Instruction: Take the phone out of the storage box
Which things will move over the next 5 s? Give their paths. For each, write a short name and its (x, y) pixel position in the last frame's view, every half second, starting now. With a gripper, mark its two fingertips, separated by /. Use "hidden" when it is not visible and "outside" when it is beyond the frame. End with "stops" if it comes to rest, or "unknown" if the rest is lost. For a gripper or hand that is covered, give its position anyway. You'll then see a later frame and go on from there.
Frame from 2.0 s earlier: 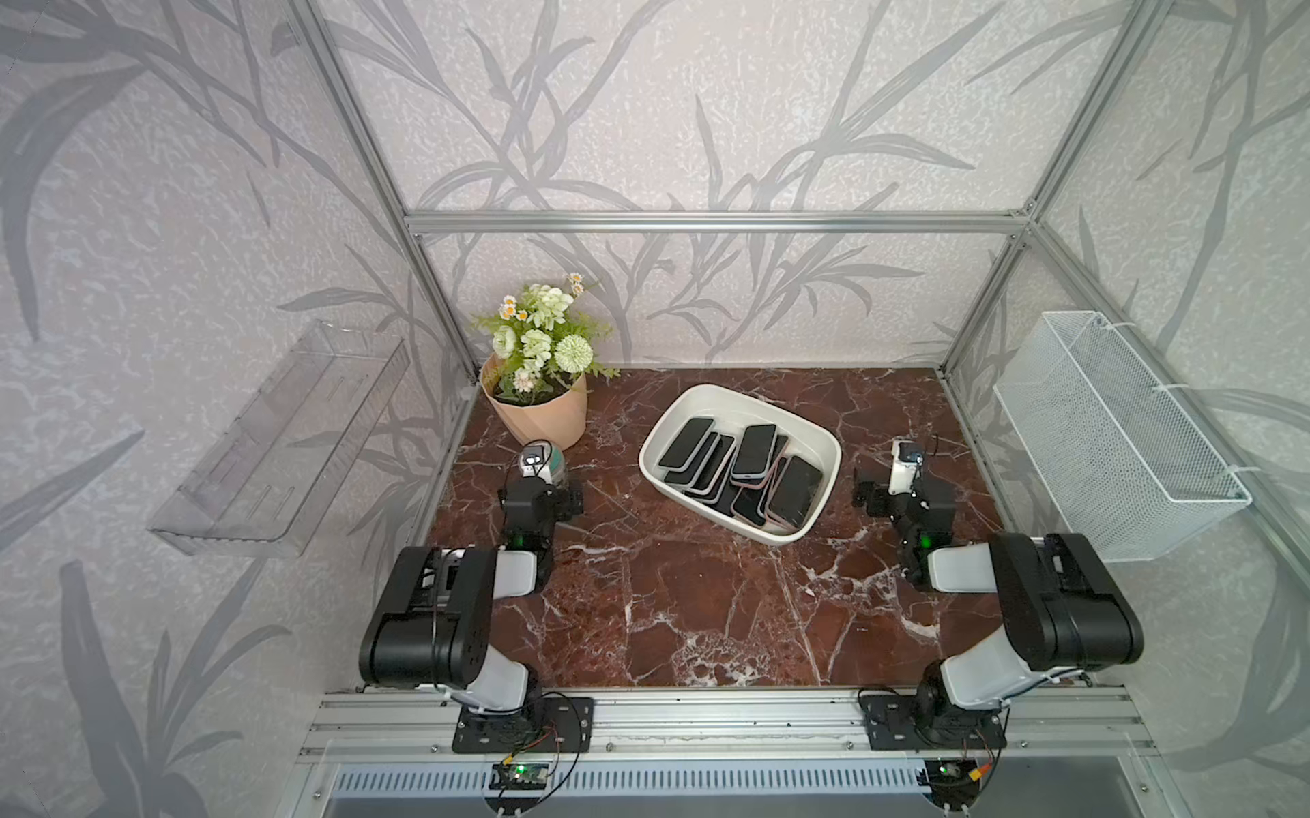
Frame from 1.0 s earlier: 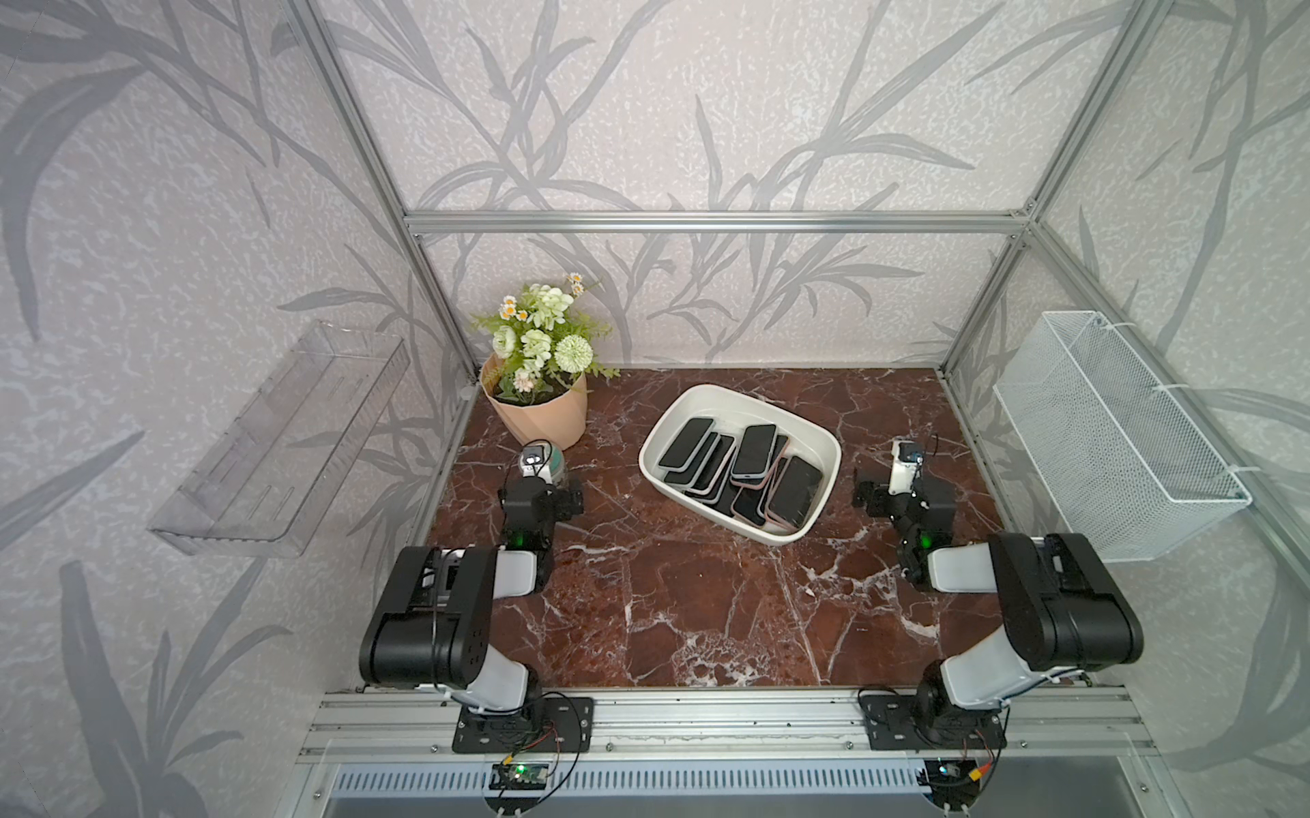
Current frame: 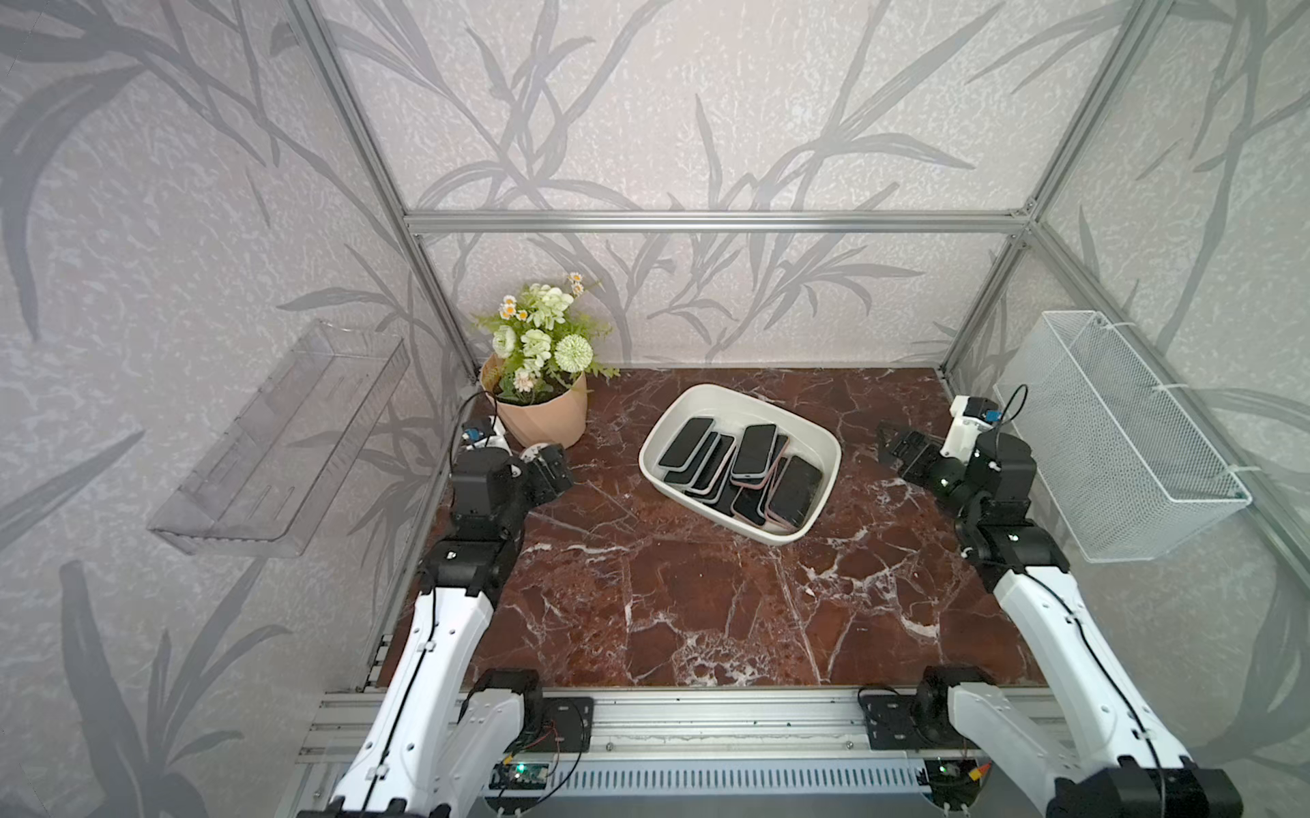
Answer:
robot's left gripper: (515, 469)/(564, 449) (597, 492)/(646, 485) (622, 499)/(671, 495) (631, 494)/(679, 490) (629, 499)/(677, 497) stops
robot's right gripper: (878, 426)/(917, 444) (788, 462)/(823, 477) (764, 437)/(792, 450) (756, 437)/(781, 447) (757, 436)/(782, 445) (754, 440)/(779, 448) (749, 441)/(772, 449) (741, 436)/(767, 447) (721, 443)/(758, 447) (721, 447)/(757, 452) (731, 439)/(756, 453)

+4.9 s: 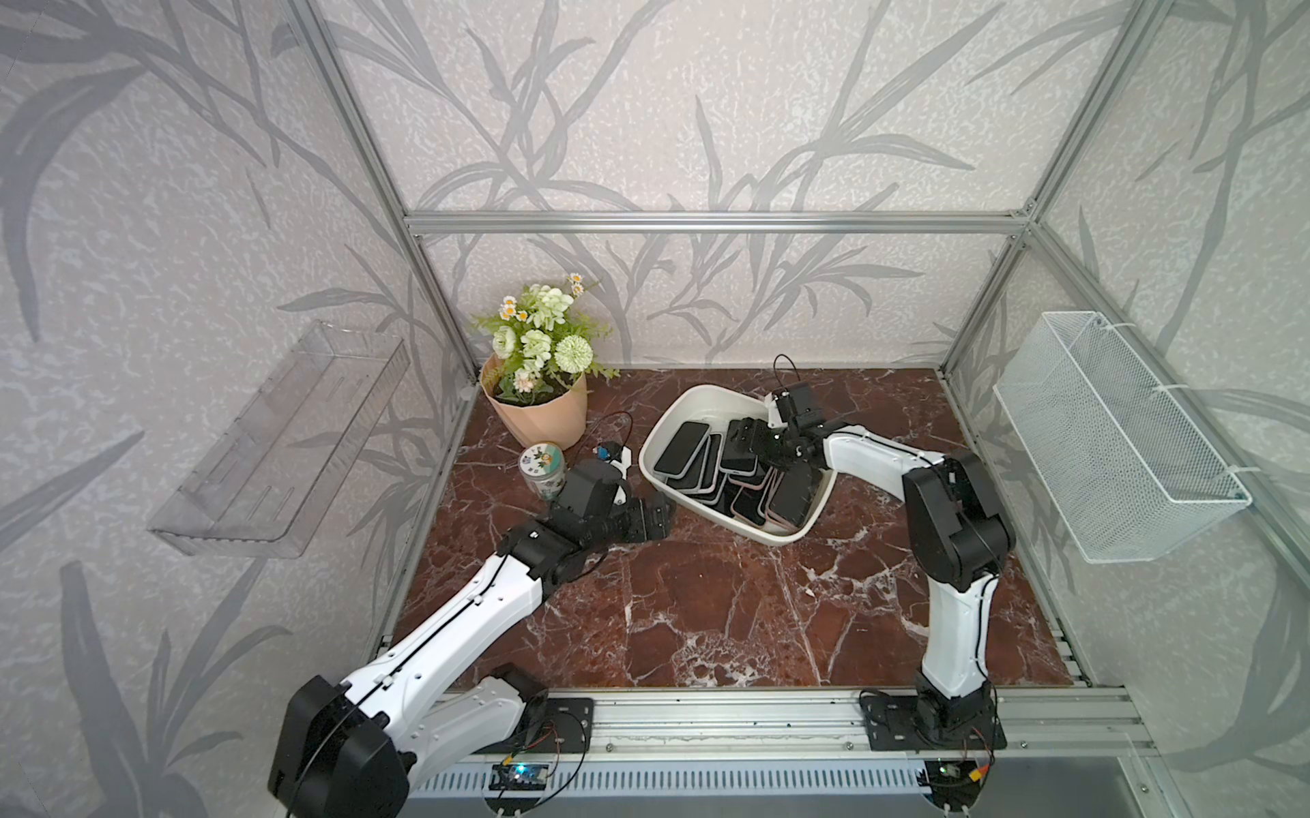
robot's left gripper: (628, 508)/(675, 506) (632, 508)/(679, 506) (672, 461)/(717, 461) (700, 433)/(742, 437) (725, 420)/(763, 432) (723, 430)/(761, 441) (729, 433)/(764, 442) (753, 444)/(786, 456) (752, 452)/(785, 466) (748, 455)/(779, 467) (728, 442)/(762, 451)
robot's right gripper: (728, 441)/(756, 453) (735, 433)/(754, 448) (723, 421)/(738, 434) (784, 431)/(811, 446) (789, 453)/(818, 465) (791, 458)/(819, 471) stops

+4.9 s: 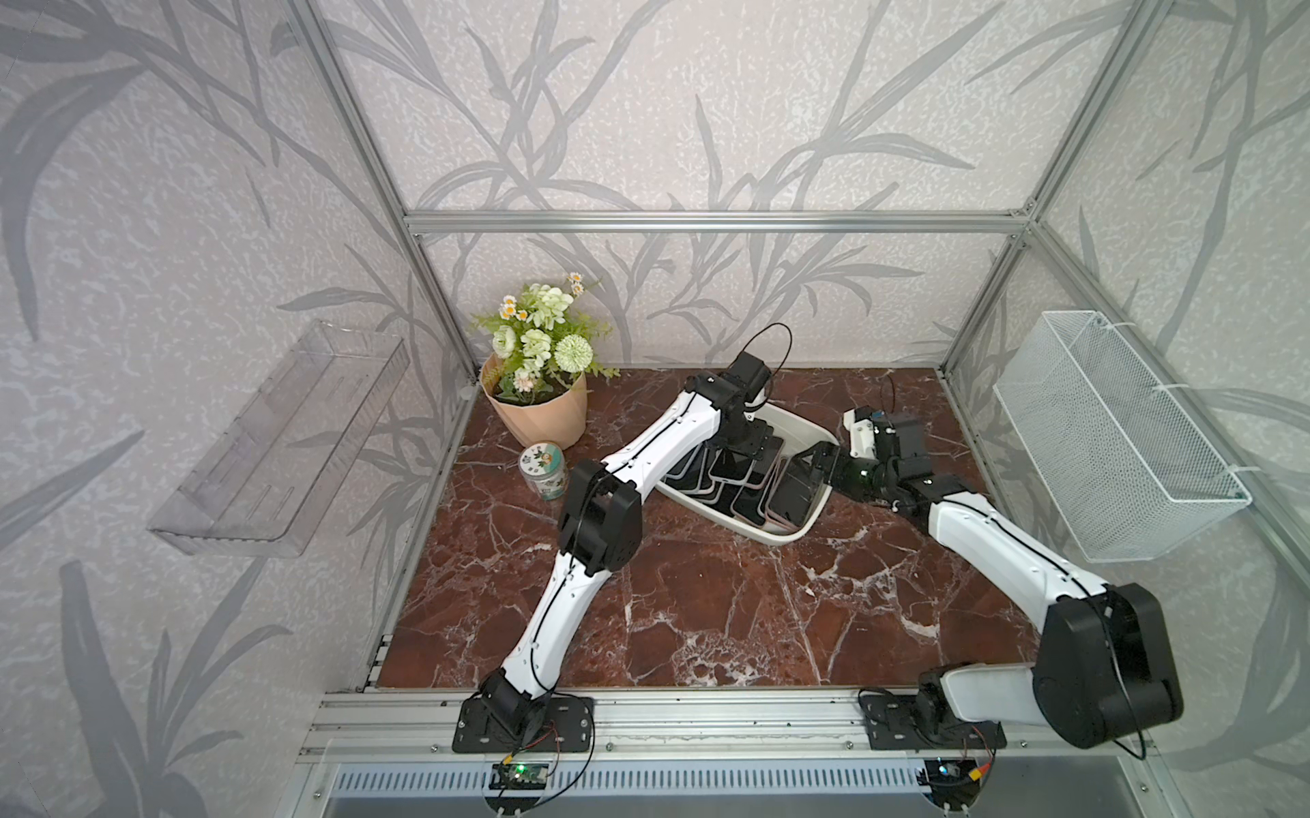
black phone in white case: (737, 456) (696, 497) (669, 562) (679, 567) (688, 573) stops
robot's left gripper: (733, 444)/(766, 453) (689, 483)/(726, 491) (662, 541)/(701, 548) (676, 545)/(714, 552) (679, 557)/(716, 564) (685, 556)/(729, 563) (679, 547)/(728, 554) (686, 514)/(736, 524) (703, 481)/(752, 492) (732, 462)/(776, 478) (733, 438)/(774, 454)
robot's right gripper: (796, 460)/(823, 473) (785, 481)/(813, 493) (772, 507)/(808, 519) (787, 517)/(827, 529) (788, 520)/(830, 531) (791, 518)/(835, 529) (794, 521)/(837, 534) (777, 520)/(800, 552) (774, 503)/(786, 542) (799, 474)/(806, 513) (809, 476)/(824, 507)

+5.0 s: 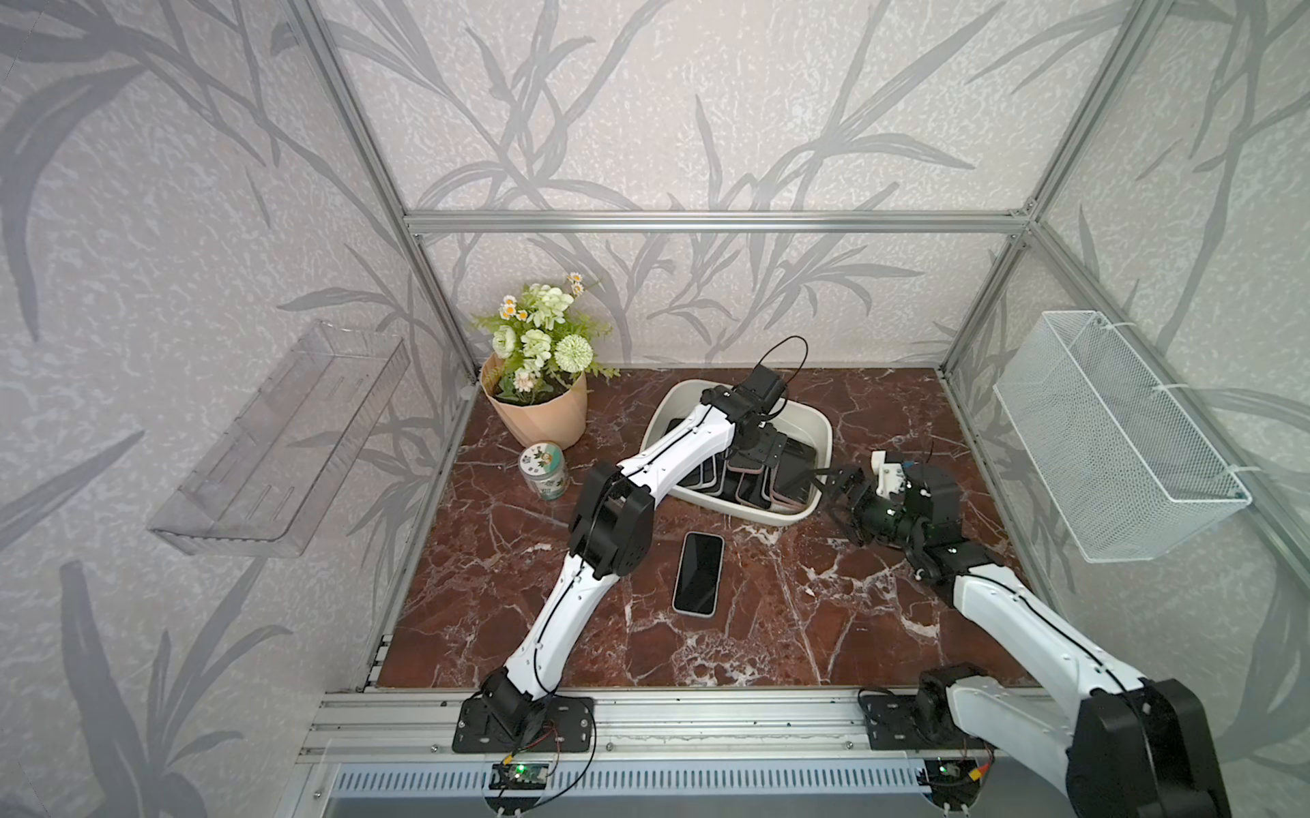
robot's right gripper: (810, 475)/(825, 506) (810, 485)/(829, 515) (814, 490)/(833, 520) (814, 494)/(833, 524) stops

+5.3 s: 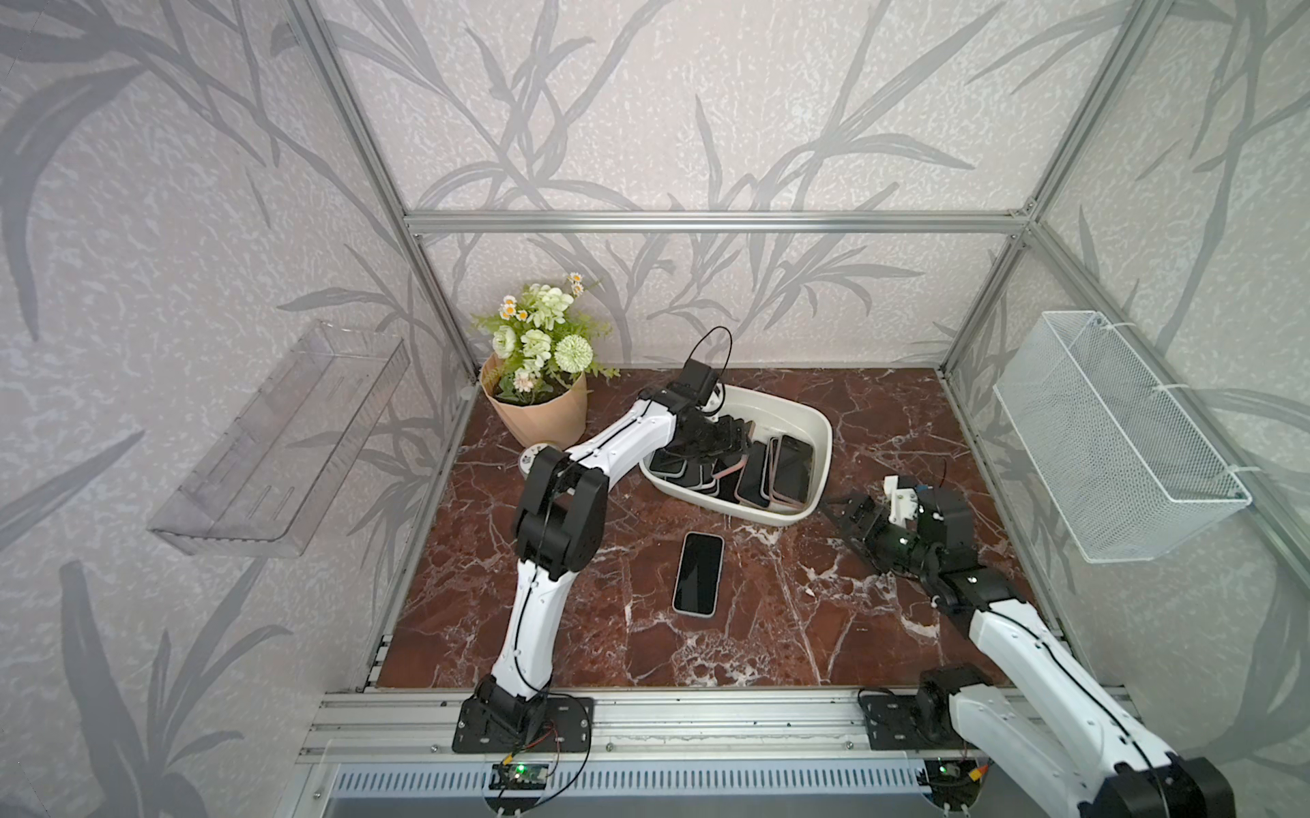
black phone in pink case: (731, 448) (692, 484) (635, 538) (630, 565) (642, 561) (653, 557) stops
robot's left gripper: (723, 459)/(754, 450) (687, 490)/(720, 481) (610, 562)/(649, 561) (622, 574)/(660, 576) (631, 569)/(667, 574) (637, 563)/(678, 571) (645, 568)/(689, 575) (642, 560)/(690, 566) (621, 538)/(668, 537) (614, 551)/(661, 547) (601, 550)/(649, 543)
robot's right gripper: (821, 504)/(842, 534) (824, 506)/(844, 535) (809, 517)/(829, 543) (815, 527)/(837, 552) (815, 534)/(837, 560) (815, 534)/(839, 560) (818, 539)/(841, 565) (819, 536)/(844, 563) (801, 524)/(832, 548) (734, 452)/(763, 473) (689, 437)/(715, 457)

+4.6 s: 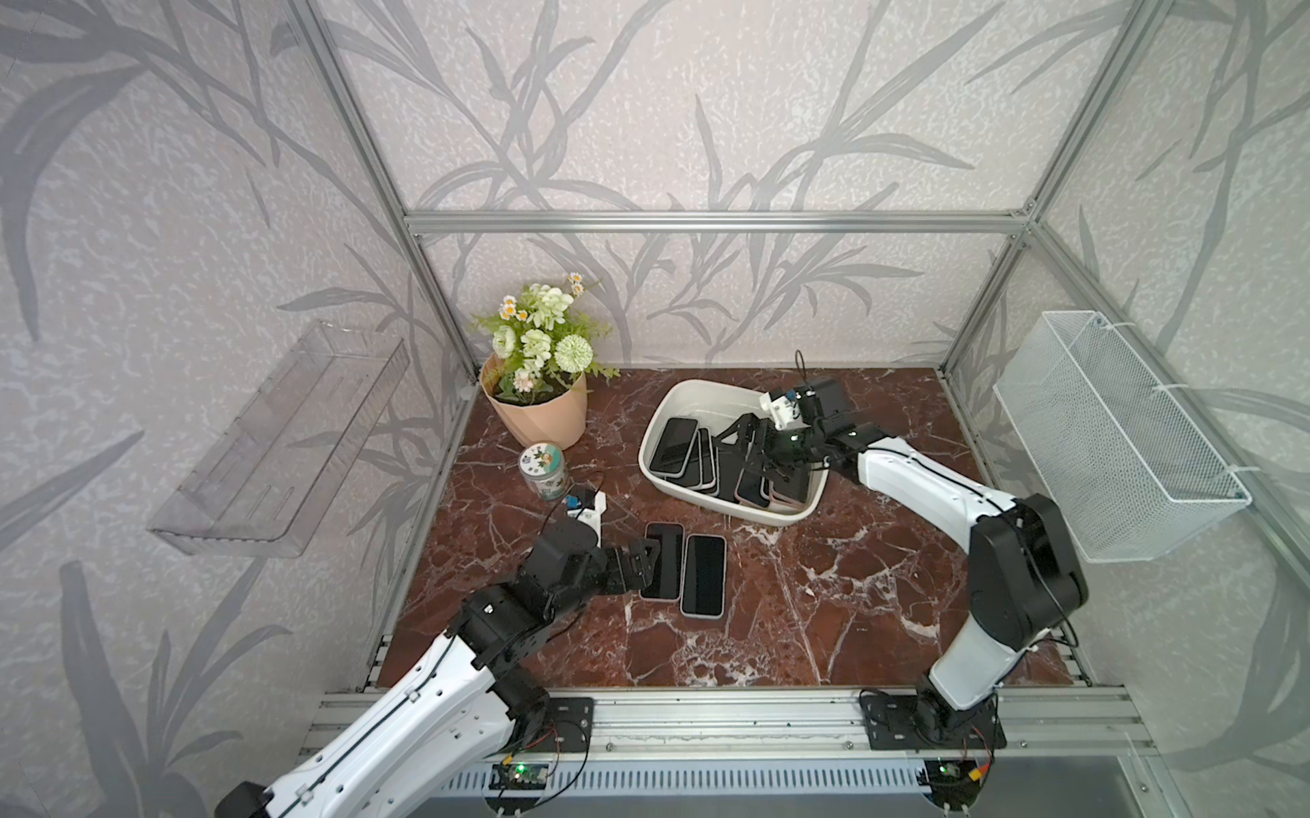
robot's left gripper: (611, 551)/(658, 547) (600, 549)/(648, 542) stops
robot's right gripper: (715, 444)/(743, 466) (685, 438)/(710, 456) (680, 447)/(701, 461) (664, 442)/(688, 451) (665, 452)/(691, 462) (666, 439)/(692, 450) (664, 434)/(690, 446) (674, 425)/(701, 435) (680, 402)/(703, 410) (677, 413)/(699, 422) (674, 414)/(691, 425)

